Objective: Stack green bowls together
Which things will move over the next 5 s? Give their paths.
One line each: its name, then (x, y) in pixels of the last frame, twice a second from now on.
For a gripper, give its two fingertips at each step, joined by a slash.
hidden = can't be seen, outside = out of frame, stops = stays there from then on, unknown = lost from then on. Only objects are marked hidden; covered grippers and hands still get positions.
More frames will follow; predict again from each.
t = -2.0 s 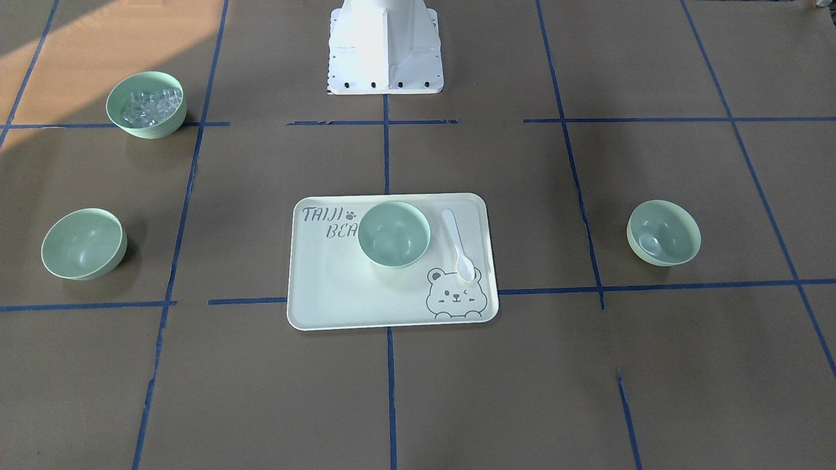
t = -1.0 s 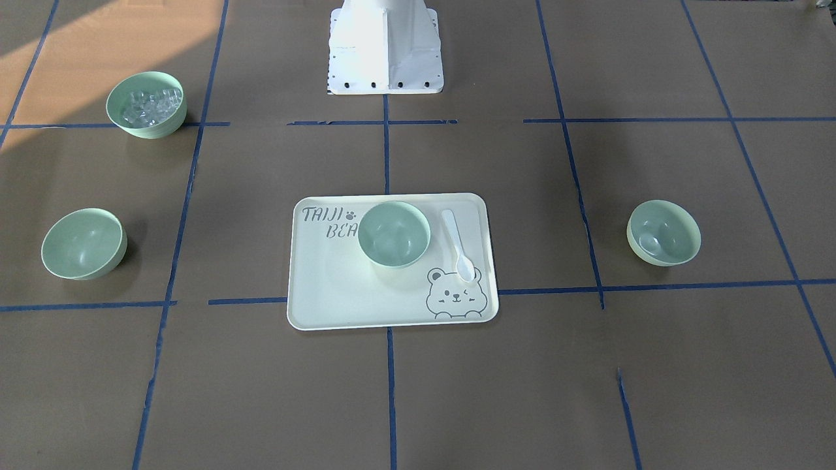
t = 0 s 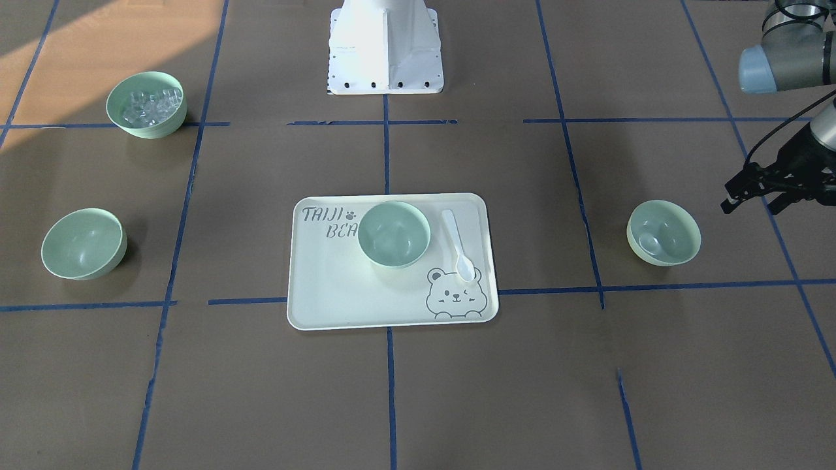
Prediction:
green bowl: (664, 232) (664, 232) (664, 232) (664, 232) (657, 228) (645, 231) (604, 233) (544, 232) (483, 231) (465, 229) (444, 228)
robot's left gripper: (772, 211)/(728, 209) (725, 227)/(684, 228) (715, 231)/(679, 233) (701, 236)/(681, 237) (684, 232)/(682, 232) (682, 227)/(681, 227) (638, 231)/(636, 232) (564, 227)/(563, 228) (513, 219)/(511, 220) (493, 217)/(492, 218) (478, 216)/(476, 217)
robot's right gripper: outside outside outside outside outside outside outside (39, 247)/outside (63, 243)/(19, 247) (72, 243)/(42, 246) (66, 243)/(64, 243)

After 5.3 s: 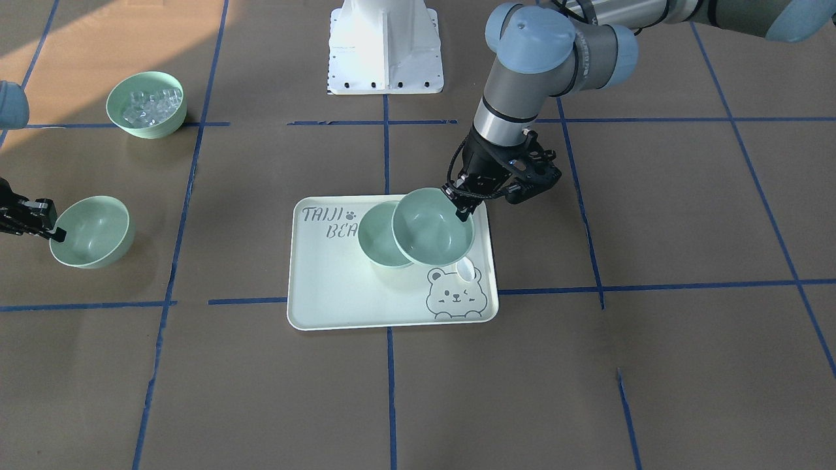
green bowl: (432, 227) (403, 225) (397, 226) stops
green bowl: (91, 232) (80, 235) (111, 238) (148, 242) (226, 236) (322, 219) (382, 206) (387, 216) (392, 226) stops
robot's left gripper: (464, 216)/(462, 217) (436, 214)/(434, 215) (432, 215)/(426, 217) (459, 203)/(418, 213) (525, 211)/(474, 218) (602, 227)/(547, 230) (697, 241)/(636, 242) (722, 243)/(659, 242) (725, 243)/(662, 242) (725, 242)/(663, 242) (743, 239)/(680, 237)
robot's right gripper: (70, 238)/(68, 239) (59, 241)/(57, 242) (60, 245)/(58, 245) (99, 254)/(97, 254) (195, 248)/(193, 248) (298, 225)/(296, 225) (355, 212)/(353, 212) (358, 218)/(356, 219) (364, 221)/(347, 224) (350, 231)/(302, 235) (232, 225)/(176, 234)

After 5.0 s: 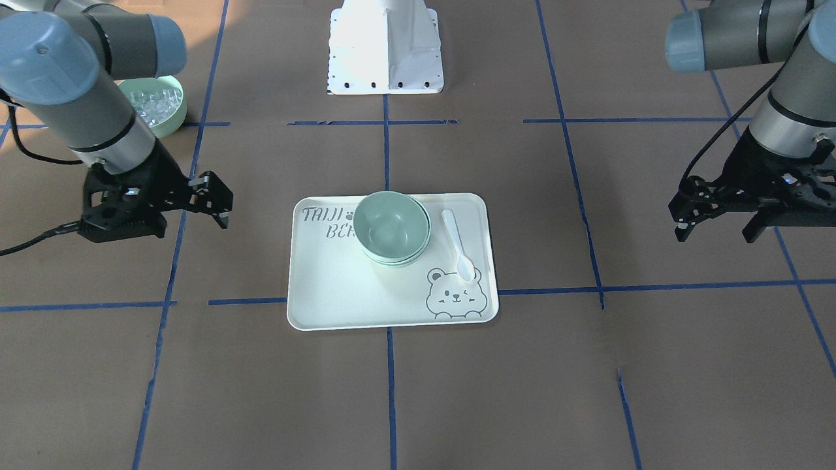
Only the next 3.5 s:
robot's left gripper: (743, 239)/(680, 237) (828, 230)/(762, 224) outside outside outside stops
robot's right gripper: (232, 225)/(176, 234) (80, 217)/(18, 232) outside outside outside outside stops

